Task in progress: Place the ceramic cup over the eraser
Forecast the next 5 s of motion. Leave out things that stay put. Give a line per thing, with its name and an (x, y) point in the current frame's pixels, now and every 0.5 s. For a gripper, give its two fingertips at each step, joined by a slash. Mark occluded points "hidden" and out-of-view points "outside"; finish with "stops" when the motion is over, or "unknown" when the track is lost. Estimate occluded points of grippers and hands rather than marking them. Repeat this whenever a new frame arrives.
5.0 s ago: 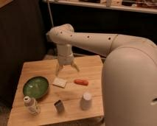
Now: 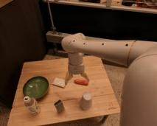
robot's right gripper: (67, 84)/(86, 81) (68, 86)/(87, 83) (69, 88)/(88, 85) (69, 90)/(89, 87) (69, 91)/(89, 89) (69, 93)/(89, 92) (69, 95)/(89, 94) (70, 97)/(90, 96) (70, 98)/(90, 98) (76, 96)/(95, 96) (75, 95)/(94, 98)

